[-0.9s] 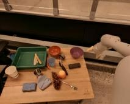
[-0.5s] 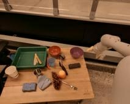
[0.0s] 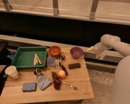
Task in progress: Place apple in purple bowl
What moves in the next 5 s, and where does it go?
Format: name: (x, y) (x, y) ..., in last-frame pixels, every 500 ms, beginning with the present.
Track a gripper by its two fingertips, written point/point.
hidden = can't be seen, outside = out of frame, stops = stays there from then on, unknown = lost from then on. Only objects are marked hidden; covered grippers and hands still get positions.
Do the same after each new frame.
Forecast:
robot's right gripper: (88, 51)/(98, 57) (88, 51)/(98, 57) (88, 51)/(98, 57) (86, 52)/(96, 58) (77, 60)/(88, 64) (70, 63)/(81, 65) (67, 63)/(78, 65) (56, 66)/(68, 67) (55, 67)/(67, 68) (57, 67)/(68, 68) (59, 69)/(70, 71)

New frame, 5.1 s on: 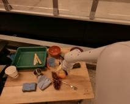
orange-colored apple: (62, 74) (62, 74) (62, 74) (62, 73) (65, 67) (70, 60) (75, 54) (79, 50) (80, 48) (83, 47) (84, 48)
purple bowl: (77, 53) (78, 52) (80, 52) (82, 51) hidden hidden hidden (82, 51) stops
black-handled can opener: (63, 64) (63, 64) hidden hidden (75, 66) stops
dark rectangular block: (74, 66) (75, 66) (76, 66) (77, 66) (78, 67) stops
robot's right gripper: (59, 70)/(70, 72) (59, 73)/(68, 75) (61, 74)/(63, 74) (61, 74)/(62, 74) (65, 68)/(66, 68) (69, 61)/(70, 61) (76, 53)/(77, 53) (79, 50)/(80, 50) (81, 49)/(81, 49) (84, 46)/(84, 47) (83, 46)/(87, 51)

